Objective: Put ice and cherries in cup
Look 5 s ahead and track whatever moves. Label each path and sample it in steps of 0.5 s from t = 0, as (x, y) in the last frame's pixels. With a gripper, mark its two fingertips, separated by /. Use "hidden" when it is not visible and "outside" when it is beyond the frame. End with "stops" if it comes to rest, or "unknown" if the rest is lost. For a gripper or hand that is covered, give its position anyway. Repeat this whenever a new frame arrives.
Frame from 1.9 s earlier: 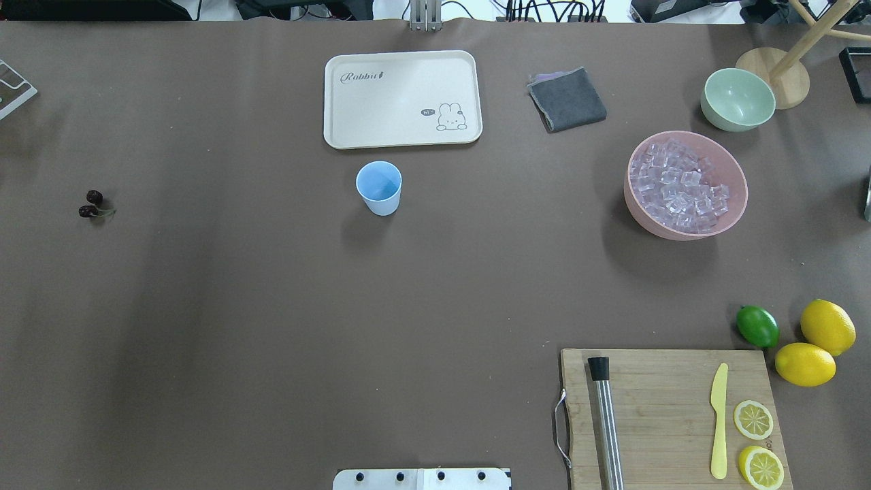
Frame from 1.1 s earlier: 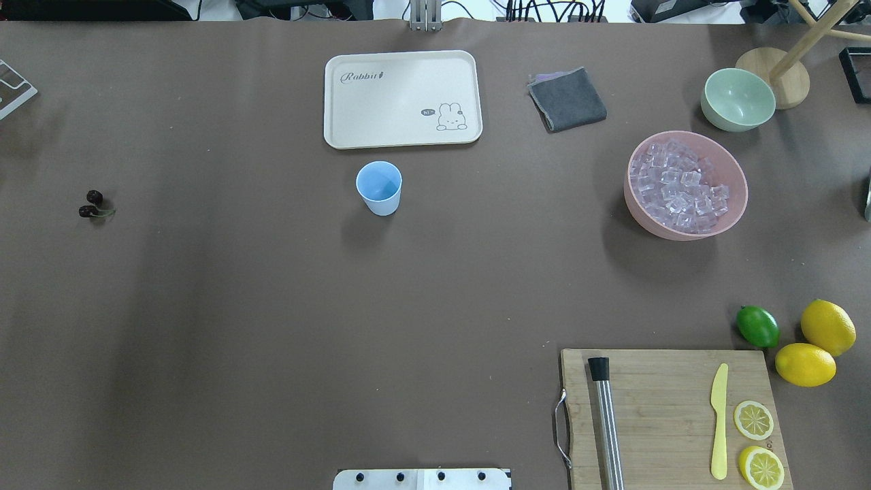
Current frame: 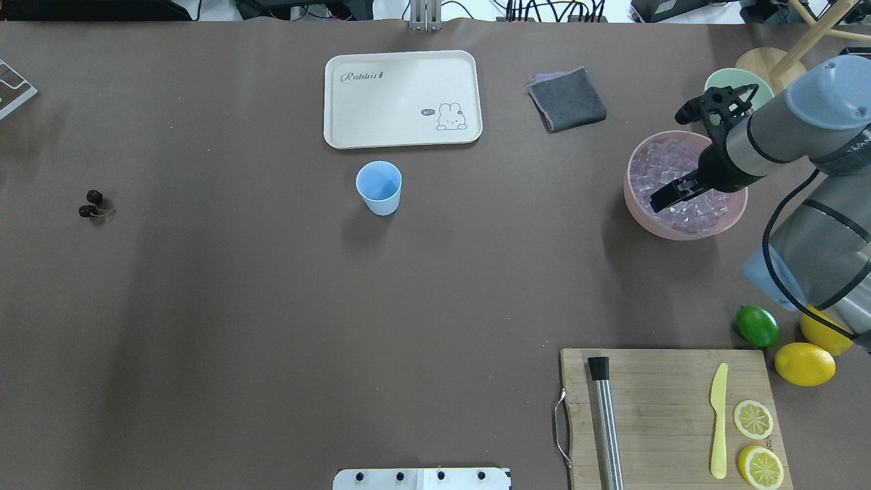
clear ice cube: (698, 207) (698, 207) (697, 208) (684, 188) (621, 160) (424, 161) (371, 175) (376, 187) stops
robot's right gripper: (667, 205)/(711, 187) (668, 213)/(700, 199) (677, 214)/(691, 208) (658, 183)/(672, 177) (534, 151)/(551, 149) (408, 160)/(425, 160) (366, 173)/(384, 173) (379, 171)/(429, 170) (561, 175)/(612, 165) (672, 177)/(723, 161) (665, 164)/(713, 150)

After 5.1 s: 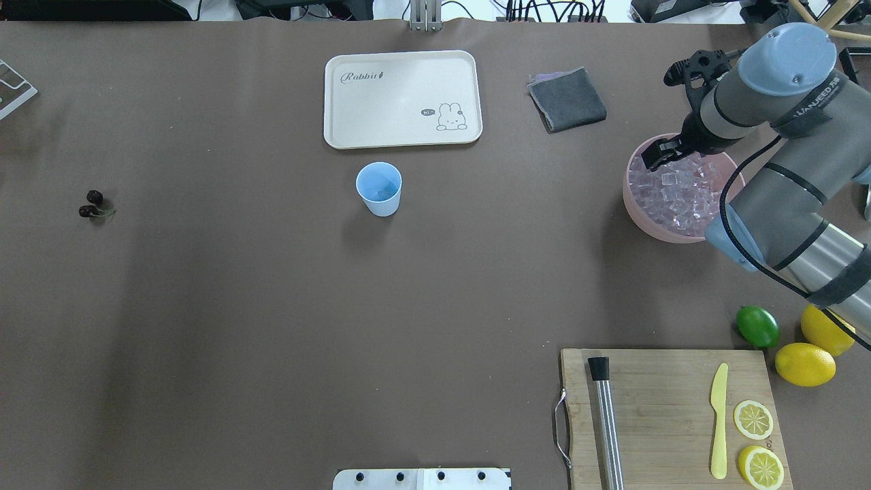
clear ice cube: (676, 158) (676, 158) (676, 158) (676, 158) (676, 158) (676, 158) (676, 158) (676, 158) (676, 158) (672, 149) (667, 135)
robot's right gripper: (665, 163)/(714, 149) (671, 161)/(716, 148) (673, 165)/(709, 155) (675, 164)/(694, 158) (676, 151)/(687, 148) (677, 153)/(699, 146) (667, 153)/(708, 142) (669, 147)/(704, 138) (678, 145)/(693, 142) (669, 136)/(683, 133) (617, 130)/(631, 129)

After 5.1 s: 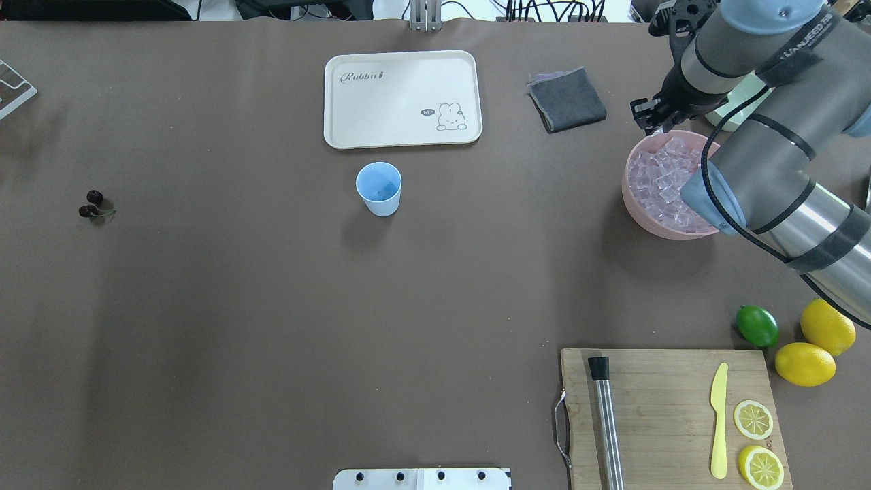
clear ice cube: (667, 133) (470, 155) (449, 163) (416, 176) (383, 188) stops
clear ice cube: (683, 204) (683, 204) (683, 204) (683, 204) (683, 204) (683, 204) (683, 204) (683, 204) (683, 203) (674, 187) (665, 172)
robot's right gripper: (597, 134)/(612, 133) (436, 160)/(450, 162) (371, 185)/(386, 188) (367, 179)/(384, 181) (445, 170)/(479, 172) (633, 179)/(666, 173) (682, 194)/(713, 185) (676, 199)/(706, 190) (683, 199)/(697, 195) (677, 193)/(691, 188) (666, 165)/(682, 161)

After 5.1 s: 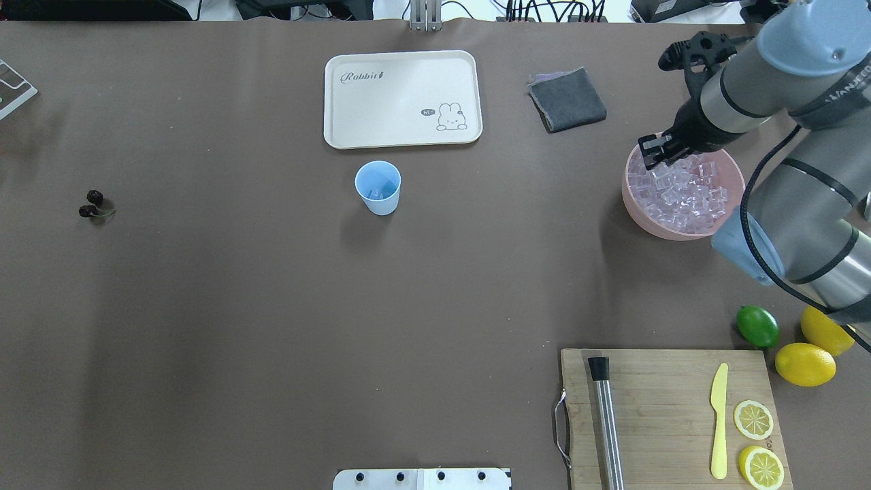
clear ice cube: (664, 170) (491, 157) (429, 168) (373, 187) stops
pair of dark cherries: (94, 204) (94, 204) (94, 204) (94, 204) (94, 204) (94, 204) (94, 204) (94, 204) (95, 204) (107, 199) (127, 186)
robot's left gripper: outside outside outside outside outside outside outside/(18, 192) (63, 194)/(106, 202) (78, 200)/(114, 207) (97, 207)/(111, 210) (119, 183)/(132, 185)
robot's right gripper: (653, 161)/(668, 158) (468, 149)/(484, 150) (370, 169)/(384, 171) (369, 174)/(384, 175) (375, 175)/(393, 177) (401, 190)/(453, 190) (566, 198)/(618, 189) (758, 216)/(805, 198) outside outside outside

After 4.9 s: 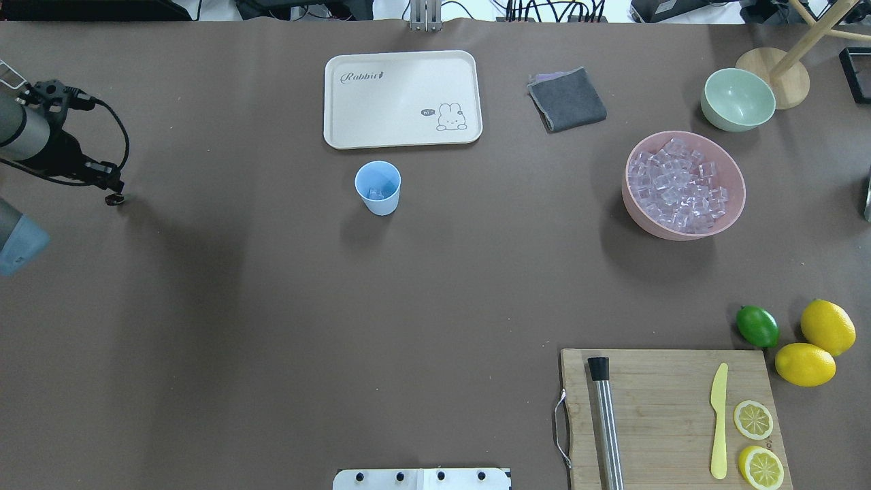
pair of dark cherries: (117, 195) (184, 147) (263, 131) (310, 127) (342, 133) (360, 144) (370, 153) (373, 167) stops
robot's left gripper: (112, 191)/(125, 193) (180, 138)/(195, 137) (254, 127)/(269, 123) (297, 122)/(312, 116) (333, 130)/(348, 123) (354, 144)/(369, 137) (357, 146)/(372, 138) (354, 150)/(382, 137) (339, 157)/(386, 135) (348, 148)/(363, 142) (353, 152)/(368, 146)

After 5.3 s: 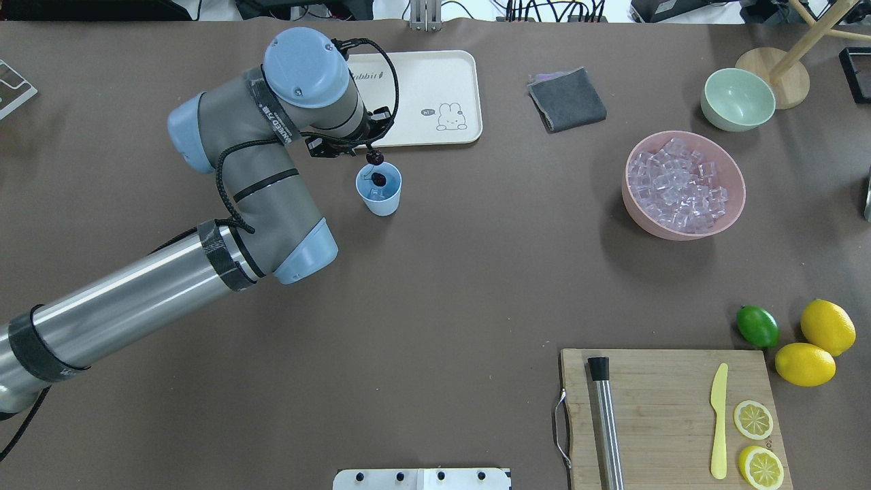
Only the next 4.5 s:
robot's left gripper: (356, 152)/(371, 146) (358, 150)/(374, 144) (354, 144)/(370, 137) (348, 148)/(364, 141) (356, 144)/(372, 138) (362, 147)/(378, 141) (355, 154)/(371, 148) (356, 154)/(371, 148) (355, 147)/(371, 141) (354, 156)/(393, 141)

